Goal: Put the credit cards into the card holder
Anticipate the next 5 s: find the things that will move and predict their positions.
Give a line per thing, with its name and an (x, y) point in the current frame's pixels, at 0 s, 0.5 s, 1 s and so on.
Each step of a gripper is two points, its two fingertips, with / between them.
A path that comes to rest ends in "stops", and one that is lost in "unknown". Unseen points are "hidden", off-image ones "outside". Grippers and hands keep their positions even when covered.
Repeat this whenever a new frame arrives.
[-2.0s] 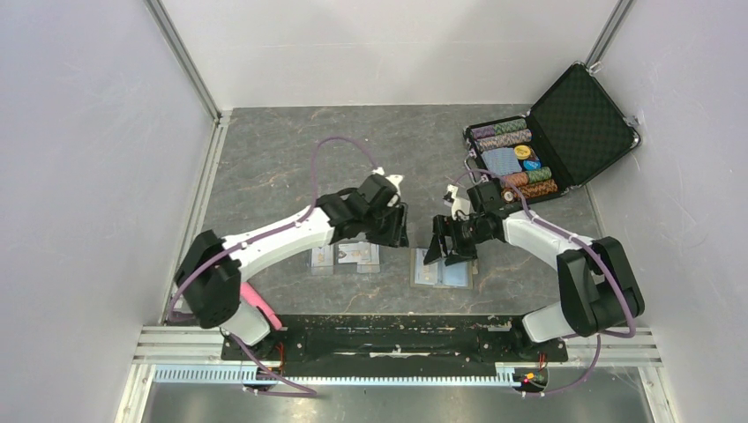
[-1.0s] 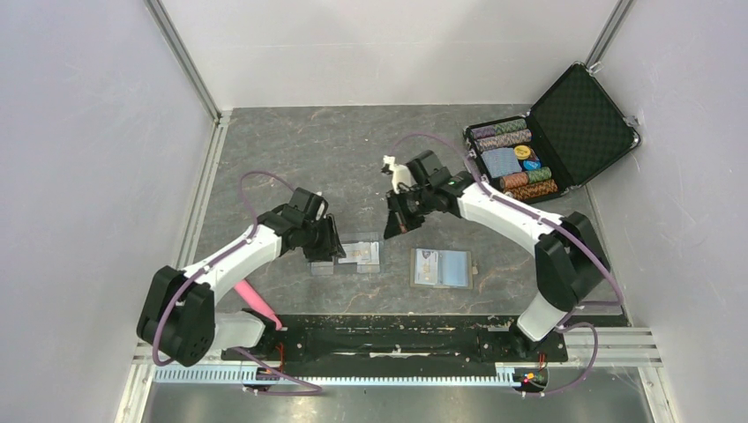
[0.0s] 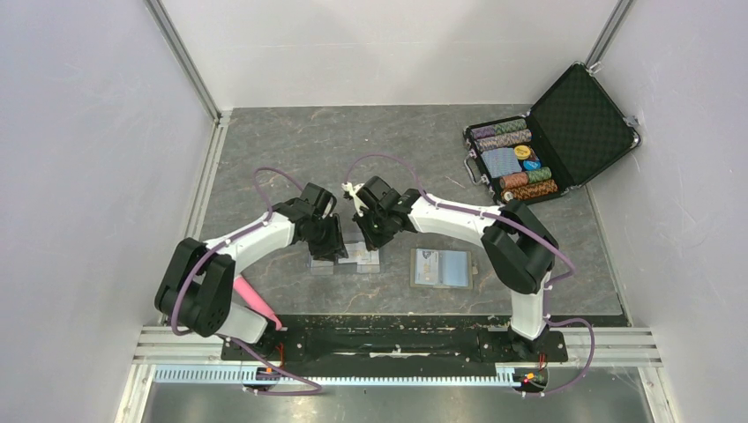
white credit card: (358, 252) (359, 252) (364, 251) (367, 250) (372, 250) (382, 252) (387, 253) (387, 254) (389, 253) stops
clear plastic card stand: (346, 255) (347, 255) (352, 255) (354, 254) (358, 254) (364, 254) (365, 255) stops
robot's left gripper: (336, 258)/(347, 255) (337, 257)/(350, 253) (342, 254)/(357, 251) (348, 251)/(361, 248) (355, 247)/(364, 245) (366, 248)/(370, 246) (380, 251)/(383, 249) (378, 250)/(384, 248) (366, 255)/(376, 252) (377, 250)/(382, 248) (384, 245)/(389, 244)
robot's right gripper: (369, 247)/(369, 247) (368, 250)/(368, 250) (375, 250)/(375, 250) (376, 251)/(376, 251) (378, 252)/(378, 252) (384, 256)/(384, 256) (396, 239)/(396, 239) (407, 231)/(407, 231) (415, 239)/(415, 239) (413, 250)/(413, 250) (414, 251)/(414, 251)

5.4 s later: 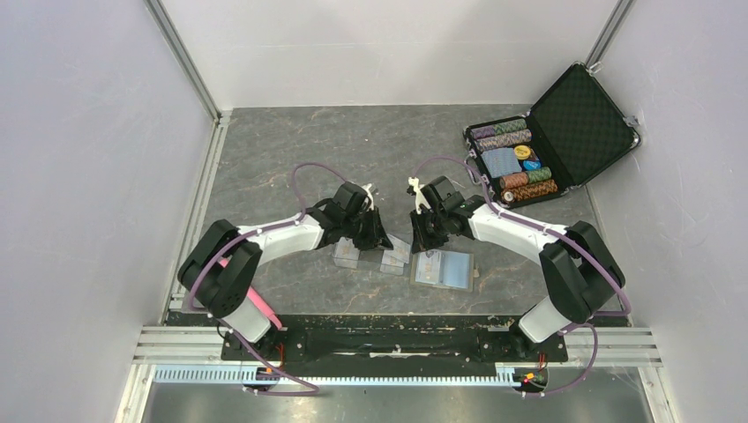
white credit card: (395, 249) (387, 232) (385, 245) (388, 257) (397, 238) (400, 230) (396, 226) (365, 223) (357, 229) (383, 251) (416, 263)
clear plastic card stand: (370, 251) (368, 251) (367, 251) (367, 251) (367, 251) (367, 251) (367, 251) (367, 251) (344, 248) stops
robot's left gripper: (390, 247)/(392, 247) (380, 235)/(380, 235) (380, 247)/(380, 247) (385, 245)/(385, 245) (373, 229)/(382, 231) (391, 231)/(397, 231) (396, 226)/(396, 226) (363, 223)/(363, 223) (357, 229)/(357, 229) (378, 249)/(378, 249) (425, 265)/(425, 265)
robot's right gripper: (413, 251)/(413, 250) (401, 236)/(421, 228) (389, 240)/(403, 226) (390, 248)/(390, 247) (399, 231)/(399, 231) (404, 222)/(404, 222) (404, 223)/(407, 221) (405, 258)/(418, 258) (365, 258)/(378, 255) (418, 233)/(437, 232) (473, 268)/(493, 270)

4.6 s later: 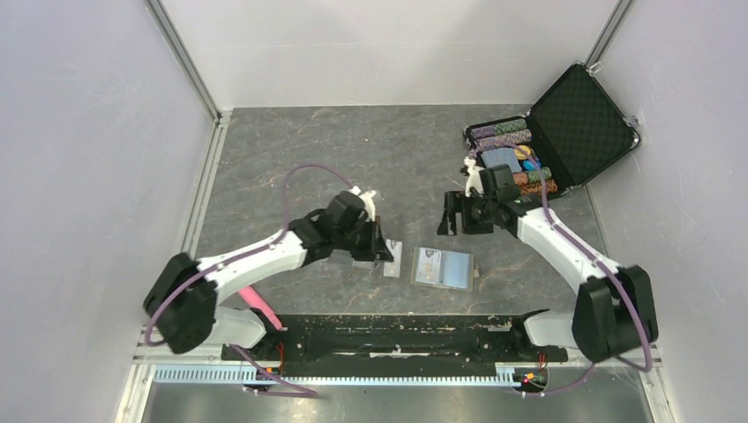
white credit card: (392, 258) (426, 265) (424, 264) (421, 264) (421, 262) (420, 260) (419, 259) (420, 258) (423, 261) (424, 267) (425, 270)
folding card holder with blue sleeves: (443, 269) (442, 269) (430, 268) (428, 268) stops
robot's left gripper: (393, 258)/(393, 258) (428, 265)/(428, 265) (426, 262)/(426, 262) (421, 266)/(421, 266) (421, 262)/(421, 262) (420, 259)/(420, 259) (420, 255)/(420, 255) (420, 258)/(420, 258) (421, 260)/(421, 260) (423, 265)/(423, 265) (426, 269)/(426, 269)
robot's right gripper: (439, 231)/(462, 230) (469, 275)/(485, 277) (457, 273)/(465, 275) stops

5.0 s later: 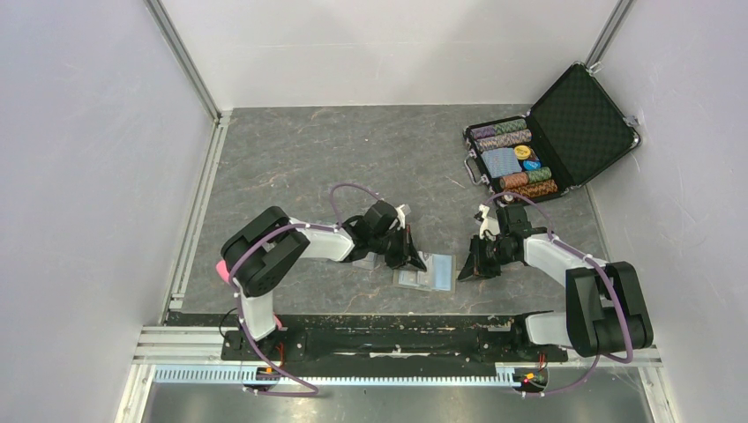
white credit card: (425, 270) (429, 273) (428, 275) (430, 275) (436, 277) stops
robot's left gripper: (426, 269)/(426, 269) (428, 273)/(430, 273) (423, 274)/(432, 273) (427, 277)/(437, 276) (428, 280)/(442, 279) (416, 281)/(433, 283) (424, 285)/(438, 286) (428, 284)/(443, 286) (419, 266)/(438, 270) (403, 259)/(420, 258) (385, 253)/(402, 252)

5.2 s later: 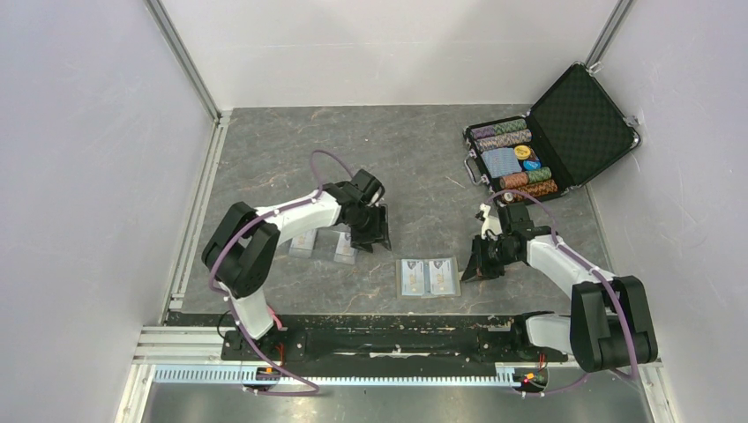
white credit card: (441, 277) (441, 277) (441, 277) (441, 277) (441, 277) (443, 278) (426, 283) (421, 284) (421, 284) hidden hidden
robot's left gripper: (374, 251)/(390, 248) (382, 261)/(399, 258) (386, 271)/(404, 267) (400, 274)/(415, 269) (417, 271)/(425, 268) (423, 269)/(423, 269) (397, 275)/(397, 275) (399, 271)/(409, 272) (415, 276)/(429, 278) (431, 282)/(441, 282) (434, 287)/(436, 287)
robot's right gripper: (462, 278)/(464, 278) (458, 259)/(474, 259) (450, 270)/(450, 270) (452, 280)/(452, 280) (452, 280)/(452, 280) (452, 277)/(452, 277) (447, 256)/(448, 256) (447, 256)/(449, 256) (447, 257)/(449, 257) (446, 257)/(446, 257) (438, 268)/(438, 268)

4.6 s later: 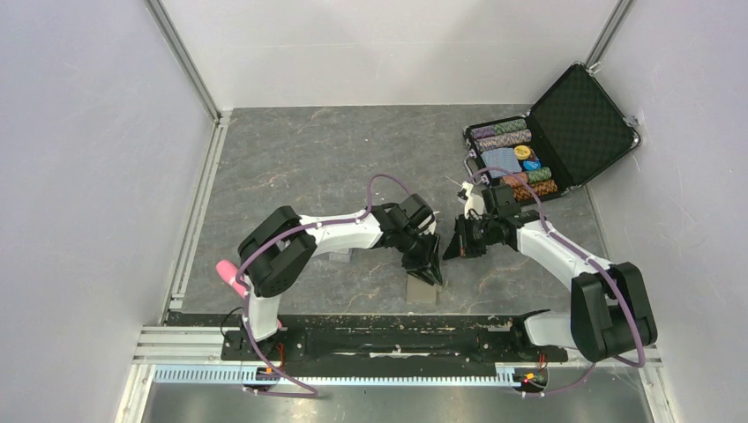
robot's left gripper: (434, 283)/(441, 283) (433, 289)/(434, 289) (432, 286)/(441, 286) (448, 279)/(457, 280) (441, 280)/(450, 281) (432, 270)/(438, 271) (413, 285)/(413, 285) (414, 287)/(419, 288) (433, 277)/(443, 279) (438, 278)/(442, 279) (433, 278)/(433, 278)
robot's right gripper: (444, 257)/(444, 257) (436, 271)/(436, 271) (436, 275)/(436, 275) (438, 274)/(438, 274) (438, 274)/(438, 274) (437, 253)/(437, 253) (431, 254)/(431, 254) (431, 272)/(431, 272) stops

